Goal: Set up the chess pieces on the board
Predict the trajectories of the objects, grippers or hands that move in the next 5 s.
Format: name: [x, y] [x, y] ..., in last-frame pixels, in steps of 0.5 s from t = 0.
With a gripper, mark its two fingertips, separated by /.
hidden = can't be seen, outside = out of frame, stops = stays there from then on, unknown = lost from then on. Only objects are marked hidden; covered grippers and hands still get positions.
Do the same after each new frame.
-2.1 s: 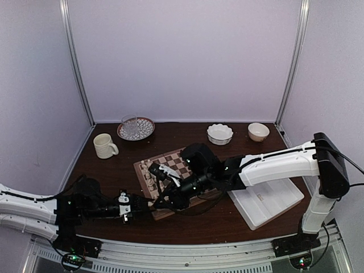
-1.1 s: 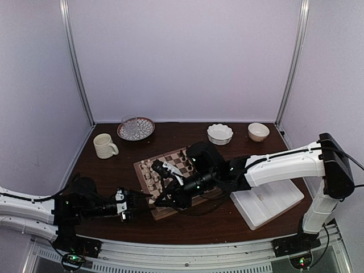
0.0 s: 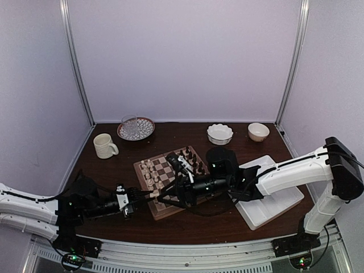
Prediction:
white chess pawn: [154, 195] [153, 194] [153, 193] [154, 192] [156, 187] hidden hidden hidden hidden hidden hidden
robot's left gripper: [153, 193]/[154, 197] [154, 191]/[155, 195] [153, 190]/[155, 194] [153, 190]/[154, 194] [147, 181]/[154, 202] [133, 177]/[143, 199] [130, 176]/[141, 198] [129, 176]/[140, 197] [126, 174]/[138, 195] stops
robot's right gripper: [158, 198]/[161, 192] [155, 193]/[158, 188] [155, 195]/[157, 192] [156, 195]/[156, 194] [160, 188]/[161, 187] [170, 185]/[172, 184] [173, 192]/[175, 191] [168, 194]/[170, 192] [168, 196]/[169, 194] stops

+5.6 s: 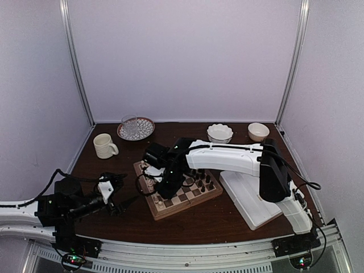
robot's left gripper: [126, 175]/[138, 195] [126, 174]/[138, 196] [122, 169]/[140, 191] [124, 170]/[142, 191] [125, 170]/[142, 192] [125, 170]/[143, 192] [126, 171]/[143, 193] [127, 172]/[144, 193] stops
robot's right gripper: [164, 197]/[169, 193] [181, 175]/[188, 168] [244, 171]/[250, 169] [247, 169]/[252, 170] [245, 166]/[251, 169] [244, 170]/[250, 173] [241, 169]/[247, 172] [250, 169]/[255, 172] [244, 169]/[251, 173] stops

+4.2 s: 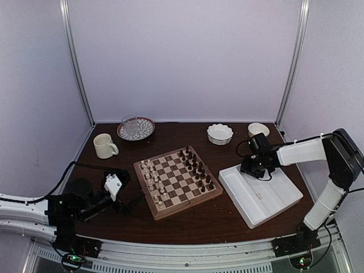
white chess piece: hidden hidden [243, 172] hidden hidden [221, 156] [202, 170] [193, 177] [188, 184] [185, 190] [184, 191]
robot's left gripper: [128, 173]/[144, 195] [128, 173]/[145, 195] [129, 173]/[145, 196] [130, 174]/[146, 197] [130, 175]/[146, 198] [143, 178]/[154, 200] [152, 175]/[165, 180] [173, 184]/[182, 181] [181, 186]/[188, 183] [183, 187]/[187, 185] [187, 189]/[188, 188]
robot's right gripper: [241, 168]/[248, 172] [242, 169]/[250, 172] [246, 173]/[253, 176] [244, 171]/[247, 172] [249, 162]/[251, 163] [219, 161]/[221, 160] [200, 176]/[202, 174] [193, 182]/[195, 180] [188, 189]/[189, 186] [186, 191]/[188, 189] [187, 193]/[188, 190]

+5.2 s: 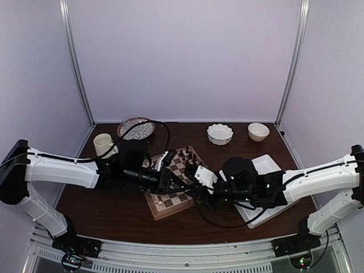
white chess piece: [184, 192] [163, 184] [146, 183] [151, 191] [153, 192] stops
robot's left gripper: [186, 189]/[187, 188] [156, 177]/[158, 177] [144, 182]/[147, 183] [149, 188]/[152, 189] [151, 186]/[153, 187] [152, 187]/[154, 188] stops
robot's right gripper: [186, 194]/[188, 189] [186, 190]/[191, 180] [191, 185]/[197, 175] stops

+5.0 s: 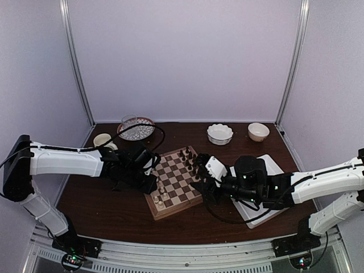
robot's left gripper: [151, 186]/[156, 188] [146, 180]/[151, 182] [150, 161]/[157, 165] [149, 163]/[157, 168] [149, 162]/[157, 167] [149, 161]/[156, 166] [149, 161]/[157, 167] stops
robot's right gripper: [191, 184]/[198, 174] [197, 178]/[205, 168] [244, 164]/[254, 162] [260, 183]/[268, 183] [257, 194]/[262, 194] [255, 195]/[262, 194] [259, 196]/[266, 196] [257, 197]/[264, 197] [255, 196]/[262, 195] [250, 208]/[258, 207] [250, 201]/[257, 200]

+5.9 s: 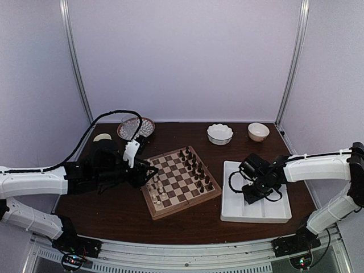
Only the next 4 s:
white chess pawn: [164, 195] [156, 193] [156, 192] [156, 192] [156, 192] hidden hidden hidden hidden
white chess piece: [153, 192] [147, 189] [146, 189] hidden hidden hidden hidden hidden hidden
white plastic tray: [254, 192] [249, 194] [247, 195] stops
wooden chessboard: [176, 181] [171, 180] [168, 179] stops
robot's left gripper: [150, 165]/[157, 170] [150, 166]/[158, 171] [150, 167]/[158, 172] [151, 169]/[158, 174] [153, 170]/[161, 176] [174, 183]/[180, 190] [181, 188]/[185, 191] [183, 190]/[186, 192] [184, 190]/[185, 191]
robot's right gripper: [244, 199]/[253, 196] [236, 202]/[243, 198] [232, 200]/[239, 196] [234, 196]/[238, 194] [235, 187]/[237, 186] [209, 194]/[210, 192] [190, 195]/[191, 193] [187, 193]/[188, 191] [183, 195]/[184, 193]

